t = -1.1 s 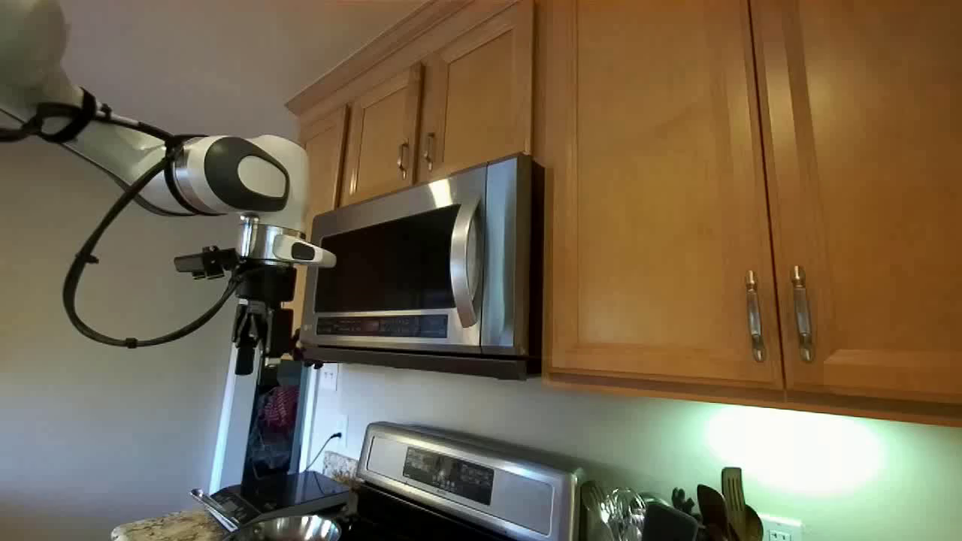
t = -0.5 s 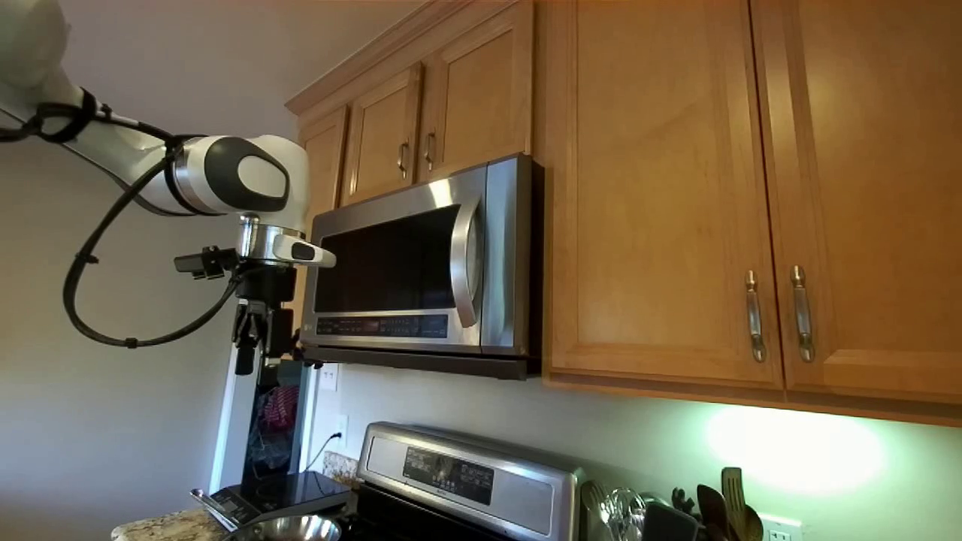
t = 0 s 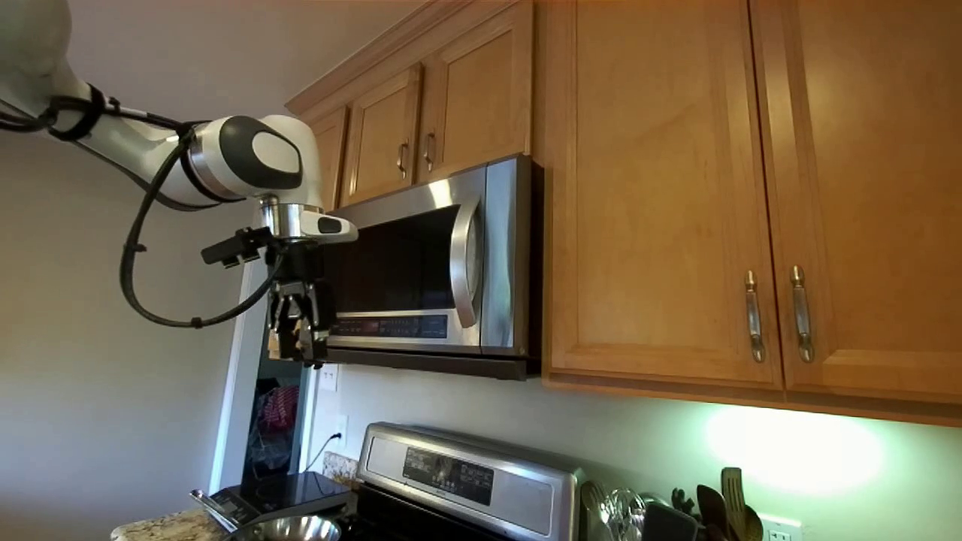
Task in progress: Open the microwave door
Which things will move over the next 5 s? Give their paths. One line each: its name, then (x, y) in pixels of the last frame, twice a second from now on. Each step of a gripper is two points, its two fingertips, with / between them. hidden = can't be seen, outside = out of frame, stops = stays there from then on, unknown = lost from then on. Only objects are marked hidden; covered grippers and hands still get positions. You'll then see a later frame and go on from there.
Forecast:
stainless steel microwave door: (395, 266) (395, 266) (395, 266) (395, 266) (395, 266) (395, 266) (395, 266) (395, 266) (395, 266) (390, 265) (373, 262)
gripper: (320, 358)/(291, 357) (389, 304)/(355, 311) (409, 306)/(375, 311) (416, 296)/(382, 303) (443, 265)/(410, 274) (477, 269)/(444, 275) (487, 272)/(455, 277) (478, 272)/(461, 274) (474, 277)/(468, 278) (470, 276)/(466, 277) (432, 267)/(428, 269)

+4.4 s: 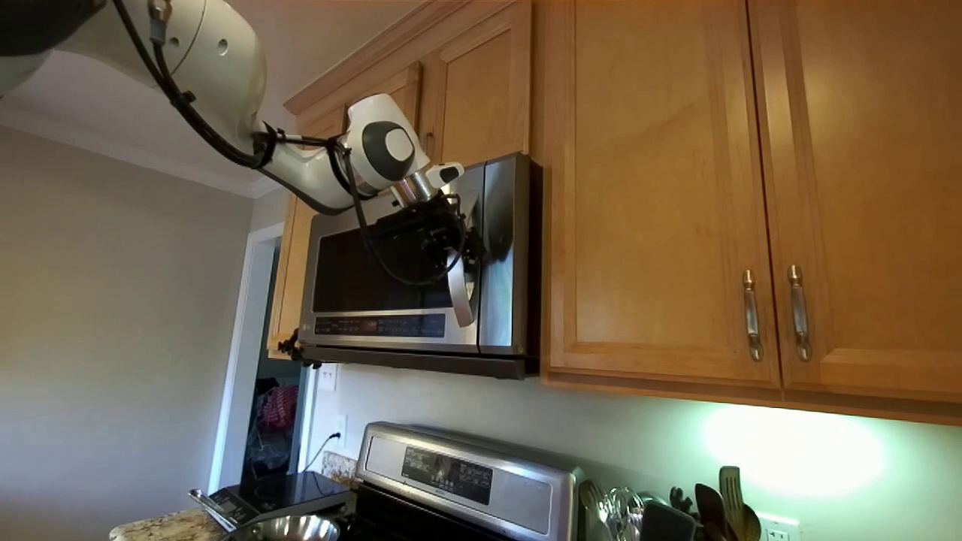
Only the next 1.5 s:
stainless steel microwave door: (394, 266) (376, 262) (359, 259) (348, 257)
gripper: (471, 276)/(467, 277) (442, 269)/(438, 270) (395, 265)/(381, 271) (338, 299)/(302, 311)

